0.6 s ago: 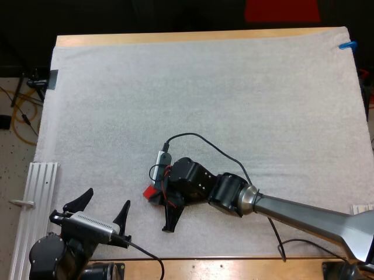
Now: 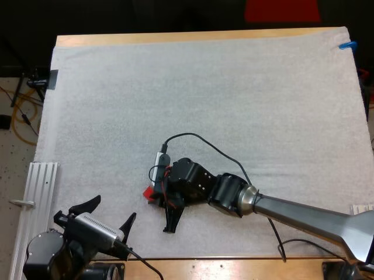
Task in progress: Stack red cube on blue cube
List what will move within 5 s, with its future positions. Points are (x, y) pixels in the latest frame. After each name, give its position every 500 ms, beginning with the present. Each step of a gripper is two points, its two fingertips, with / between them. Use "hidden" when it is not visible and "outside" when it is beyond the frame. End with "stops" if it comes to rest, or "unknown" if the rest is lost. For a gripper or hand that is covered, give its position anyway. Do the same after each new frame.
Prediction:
red cube: (153, 194) (153, 194) (153, 194) (151, 194) (151, 181) (174, 164) (173, 179) stops
robot's left gripper: (100, 202)/(131, 215) (103, 204)/(134, 223) (103, 206)/(134, 225) (103, 206)/(134, 225) (103, 206)/(134, 225) (103, 206)/(134, 225) (103, 206)/(134, 225) (103, 206)/(134, 225) (103, 206)/(133, 225) (106, 195)/(136, 214) (94, 142)/(126, 149)
robot's right gripper: (150, 200)/(150, 195) (139, 197)/(139, 176) (147, 201)/(149, 181) (147, 199)/(149, 181) (146, 184)/(149, 165) (167, 170)/(172, 153) (169, 183)/(173, 166) (166, 185)/(171, 168) (166, 187)/(171, 167) (169, 169)/(175, 147) (251, 92)/(269, 79)

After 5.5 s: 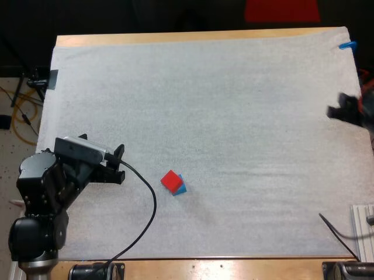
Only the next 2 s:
robot's left gripper: (87, 137)/(121, 143) (75, 167)/(112, 177) (78, 205)/(115, 213) (74, 199)/(110, 202) (78, 195)/(113, 198)
robot's right gripper: (343, 98)/(368, 91) (355, 157)/outside (349, 192)/outside (344, 189)/(370, 182) (342, 195)/(368, 188)

